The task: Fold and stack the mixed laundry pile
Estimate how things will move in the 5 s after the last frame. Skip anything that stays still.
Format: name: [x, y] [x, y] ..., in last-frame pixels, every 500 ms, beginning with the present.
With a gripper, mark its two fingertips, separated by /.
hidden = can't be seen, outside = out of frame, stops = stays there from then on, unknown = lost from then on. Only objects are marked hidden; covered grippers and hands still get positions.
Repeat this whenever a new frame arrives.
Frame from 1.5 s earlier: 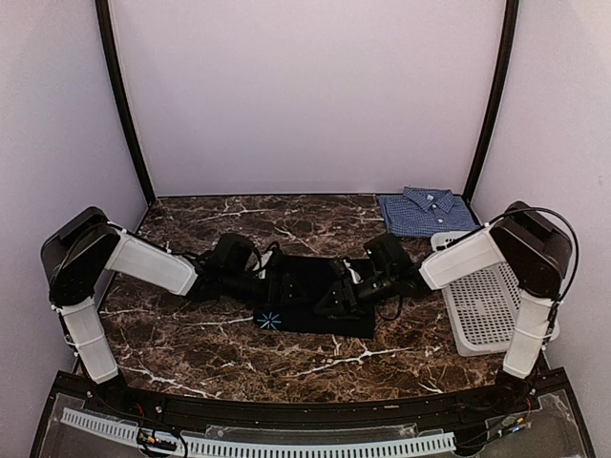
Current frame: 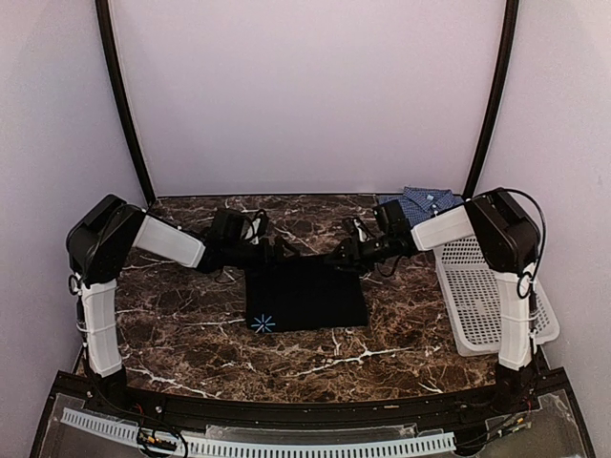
black t-shirt with blue star print: [305, 293] [305, 292] [304, 291] [303, 291] [297, 288] [291, 283] [291, 283] [293, 285] [298, 284] [359, 252] [387, 237]
robot's left gripper: [275, 266]/[297, 255] [271, 239]/[300, 245] [344, 303]/[352, 318] [349, 313]/[355, 328] [336, 312]/[337, 313] [335, 305]/[336, 307] [334, 300]/[335, 302] [334, 302]/[335, 303] [317, 285]/[328, 298] [273, 269]/[300, 285] [196, 246]/[232, 246]
robot's right gripper: [327, 262]/[336, 268] [349, 231]/[358, 236] [377, 281]/[387, 288] [380, 282]/[390, 289] [365, 285]/[379, 296] [343, 290]/[359, 308] [332, 290]/[344, 308] [321, 284]/[328, 295] [328, 283]/[329, 283] [379, 240]/[380, 240] [371, 227]/[372, 226]

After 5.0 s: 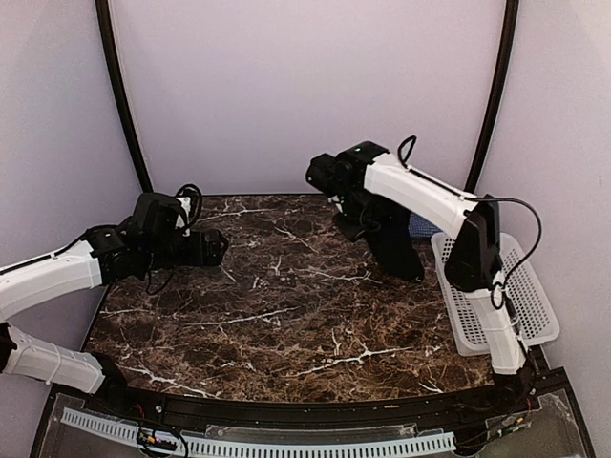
black t-shirt with blue star print: [390, 236] [355, 260] [320, 284] [305, 299] [292, 320] [292, 320] [292, 320] [293, 319] [297, 316] [302, 311] [304, 308]
robot's left gripper: [192, 245]/[228, 245] [171, 253]/[205, 242] [212, 261]/[238, 255] [271, 308]/[287, 308] [244, 289]/[261, 287] [297, 295]/[312, 305] [321, 338]/[332, 351] [321, 341]/[332, 355] [321, 345]/[331, 356] [314, 330]/[331, 345] [313, 286]/[335, 295]
robot's right gripper: [364, 236]/[365, 235] [282, 316]/[293, 308] [297, 230]/[315, 228] [336, 291]/[349, 290] [308, 350]/[322, 346] [364, 280]/[373, 281] [356, 294]/[363, 296] [353, 299]/[355, 299] [361, 284]/[362, 284] [359, 284]/[360, 284] [367, 264]/[375, 265]

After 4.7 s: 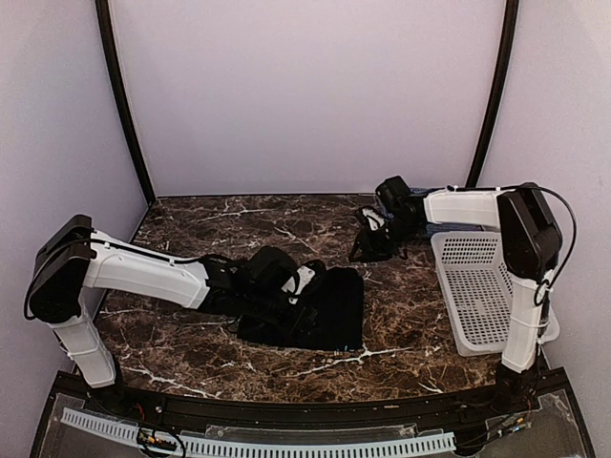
robot's left gripper: [302, 313]/[323, 327] [334, 281]/[350, 288] [334, 288]/[347, 292] [334, 288]/[347, 291] [333, 286]/[344, 289] [332, 285]/[343, 287] [332, 285]/[343, 287] [332, 285]/[342, 287] [332, 285]/[342, 287] [332, 285]/[342, 287] [332, 286]/[335, 286]
robot's right gripper: [350, 260]/[360, 260] [372, 303]/[377, 303] [356, 336]/[359, 336] [350, 340]/[356, 340] [356, 349]/[358, 349] [360, 353]/[360, 353] [357, 344]/[360, 344] [359, 337]/[363, 336] [358, 344]/[361, 343] [350, 339]/[355, 338] [355, 342]/[355, 342]

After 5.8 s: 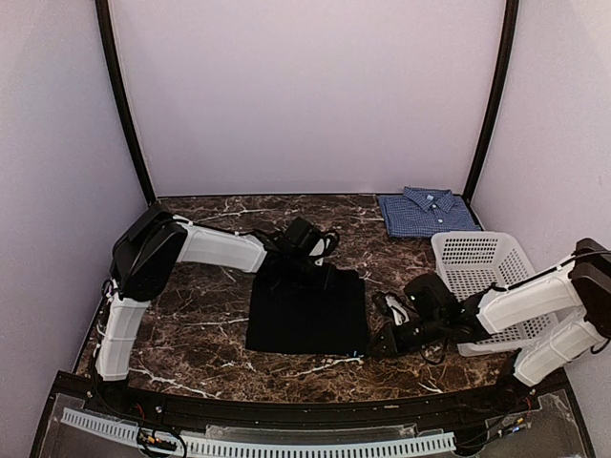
black t-shirt with blue star print: [308, 312] [308, 311] [304, 306] [304, 306] [297, 297] stops
robot's left gripper: [333, 288]/[333, 288] [329, 285]/[329, 285] [311, 276]/[326, 278] [270, 304]/[288, 304] [252, 283]/[268, 277] [263, 270]/[277, 265] [256, 306]/[268, 298] [305, 284]/[318, 296] [344, 336]/[347, 352] [347, 332]/[350, 347] [344, 313]/[349, 328]
robot's right gripper: [365, 353]/[365, 353] [373, 363]/[377, 363] [368, 334]/[380, 333] [334, 305]/[345, 304] [320, 314]/[329, 315] [309, 301]/[318, 303] [322, 320]/[330, 325] [351, 290]/[359, 295] [369, 307]/[379, 313] stops

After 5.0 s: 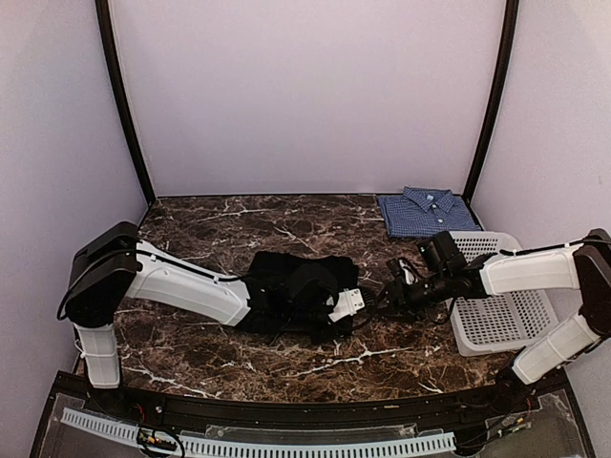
black t-shirt with blue star print: [296, 295] [296, 295] [297, 293] [298, 290] [299, 288] [297, 267] [329, 237] [364, 213] [381, 199] [397, 188] [412, 192]
robot's left gripper: [344, 312]/[349, 327] [344, 332]/[347, 347] [348, 328]/[348, 329] [351, 310]/[352, 311] [353, 311]/[353, 311] [340, 295]/[352, 314] [318, 303]/[342, 330] [321, 313]/[344, 339] [319, 316]/[342, 342] stops
robot's right gripper: [369, 311]/[379, 316] [367, 311]/[377, 318] [364, 310]/[375, 318] [351, 301]/[362, 313] [337, 296]/[346, 305] [327, 266]/[328, 267] [353, 227]/[354, 227] [388, 196]/[390, 195] [398, 178]/[400, 177] [414, 162]/[415, 161] [431, 169]/[433, 168]

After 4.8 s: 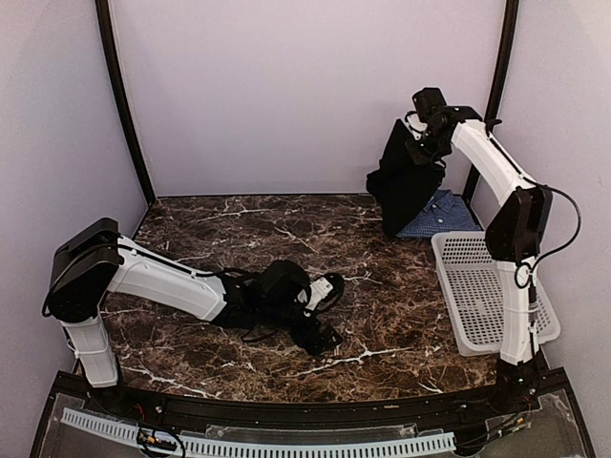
black t-shirt with blue star print: [405, 182] [420, 203] [426, 209] stops
robot's right gripper: [420, 159]/[422, 159] [441, 178]/[442, 178] [452, 207]/[461, 207] [449, 206]/[474, 209] [459, 209]/[483, 220] [451, 167]/[472, 175] [431, 204]/[447, 212] [431, 211]/[438, 216] [443, 191]/[443, 192] [439, 181]/[440, 182] [438, 174]/[451, 184]

